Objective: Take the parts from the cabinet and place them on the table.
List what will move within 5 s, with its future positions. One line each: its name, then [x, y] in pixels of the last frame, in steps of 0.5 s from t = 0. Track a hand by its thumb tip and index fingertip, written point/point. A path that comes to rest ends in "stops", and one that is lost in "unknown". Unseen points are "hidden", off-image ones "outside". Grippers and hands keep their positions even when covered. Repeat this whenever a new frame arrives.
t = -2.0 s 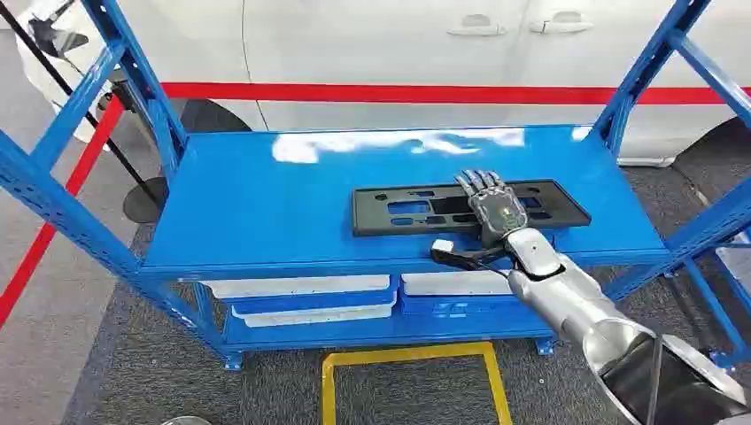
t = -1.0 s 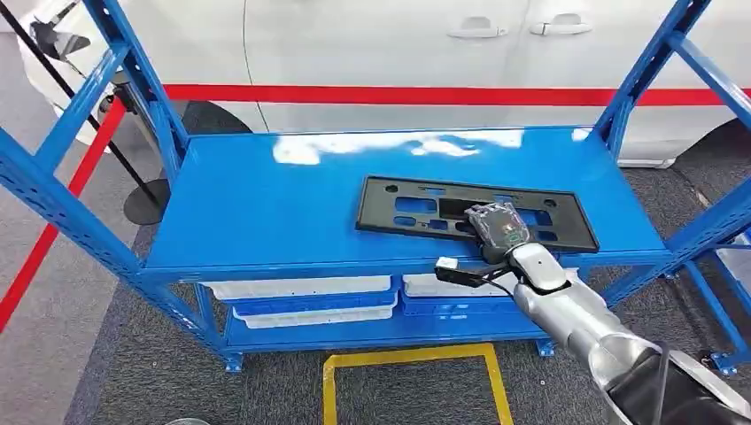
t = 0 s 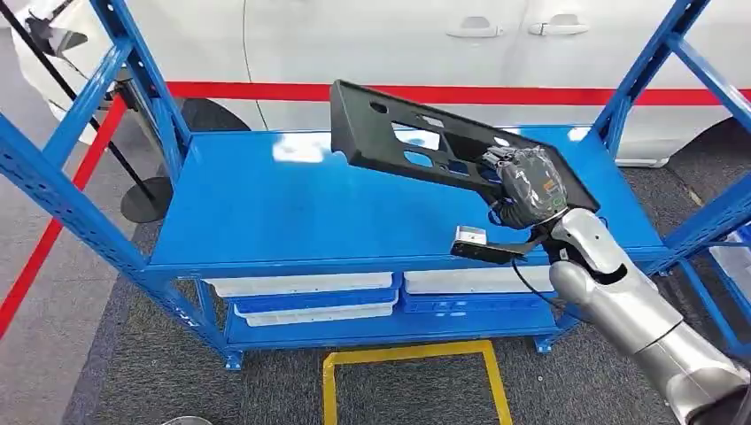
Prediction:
black plastic license plate holder: [467, 153] [468, 153] [470, 153] [474, 156] [480, 157] [483, 154] [446, 149] [417, 151] [406, 149] [421, 166] [499, 187]
five-fingered robot hand: [493, 186]/[482, 158] [493, 186]/[483, 158] [495, 186]/[485, 159] [501, 190]/[491, 164] [506, 189]/[497, 164] [510, 186]/[500, 161] [477, 187]/[466, 162] [450, 189]/[438, 164] [437, 188]/[425, 164] [451, 204]/[438, 179] [521, 225]/[507, 201]

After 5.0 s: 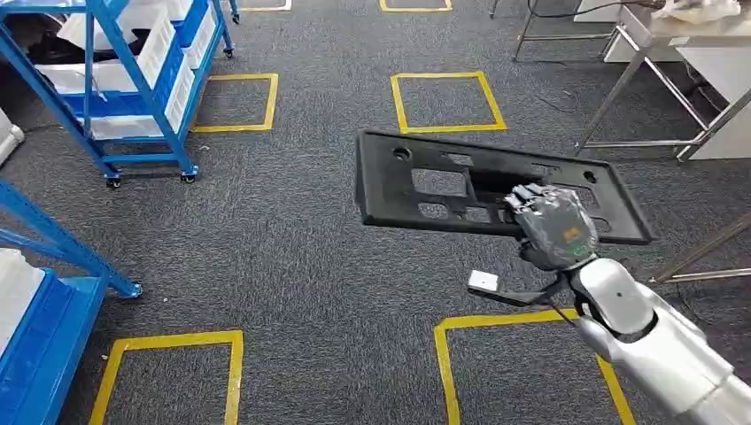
black plastic license plate holder: [499, 187] [554, 174] [567, 161] [574, 155] [583, 153] [591, 151] [604, 147] [602, 141] [588, 141] [584, 143] [579, 146]
five-fingered robot hand: [521, 225]/[507, 201] [565, 217]/[551, 190] [574, 204]/[561, 177] [581, 197]/[567, 168] [588, 194]/[574, 166] [595, 192]/[582, 163] [609, 191]/[596, 162] [609, 186]/[596, 156] [598, 183]/[585, 155] [592, 184]/[578, 157] [588, 186]/[574, 159]

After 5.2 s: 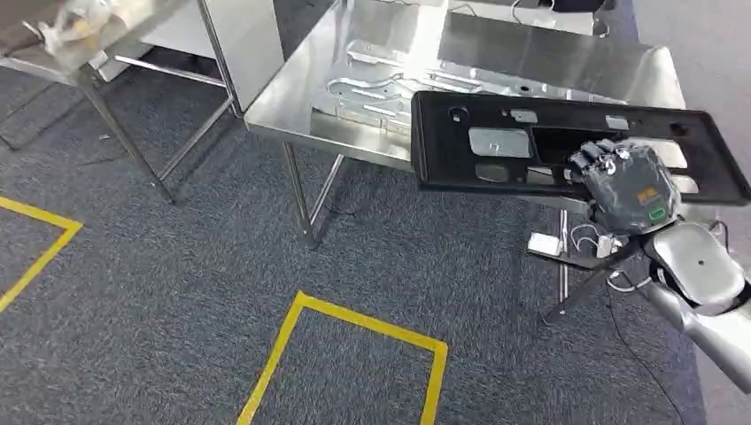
black plastic license plate holder: [575, 148] [572, 151] [585, 166] [610, 191] [616, 204] [622, 218] [625, 219] [625, 218] [625, 218] [628, 219] [642, 225]
five-fingered robot hand: [586, 188]/[571, 161] [581, 189]/[567, 163] [586, 198]/[575, 171] [599, 213]/[593, 186] [601, 224]/[596, 197] [603, 234]/[600, 208] [592, 235]/[602, 200] [547, 223]/[557, 165] [499, 224]/[503, 153] [464, 247]/[462, 169] [438, 291]/[422, 200]

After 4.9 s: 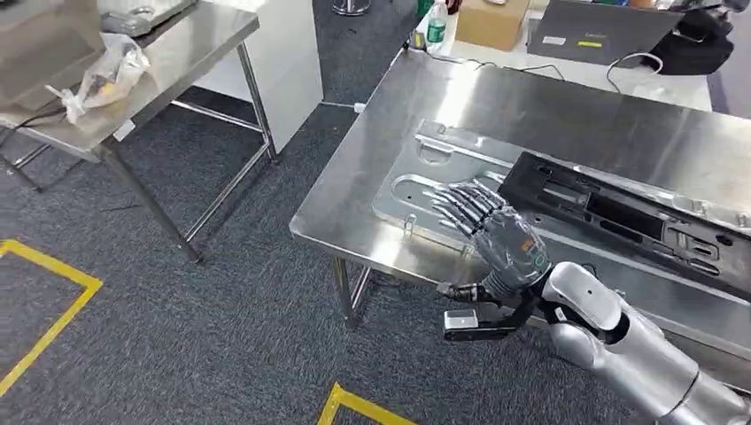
black plastic license plate holder: [637, 223] [662, 235] [687, 247] [715, 255] [744, 262] hidden hidden hidden hidden hidden hidden
five-fingered robot hand: [439, 288]/[424, 194] [435, 307]/[415, 226] [431, 326]/[406, 258] [449, 364]/[433, 311] [483, 415]/[483, 378] outside outside outside outside outside outside

